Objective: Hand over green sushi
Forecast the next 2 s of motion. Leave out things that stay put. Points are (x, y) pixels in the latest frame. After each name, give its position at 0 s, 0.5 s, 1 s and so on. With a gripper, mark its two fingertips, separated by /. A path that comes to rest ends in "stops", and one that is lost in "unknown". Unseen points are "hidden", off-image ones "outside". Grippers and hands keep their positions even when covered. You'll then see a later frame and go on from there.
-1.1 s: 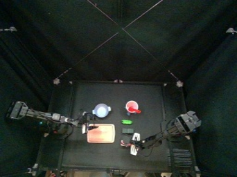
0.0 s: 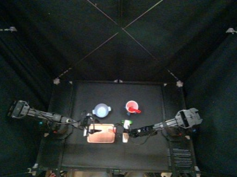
robot's left gripper: (102, 124)/(100, 133) (108, 123)/(107, 132) (111, 124)/(111, 133) (112, 122)/(112, 131) (113, 123)/(112, 131)
robot's right gripper: (115, 134)/(116, 127) (117, 129)/(118, 122) stops

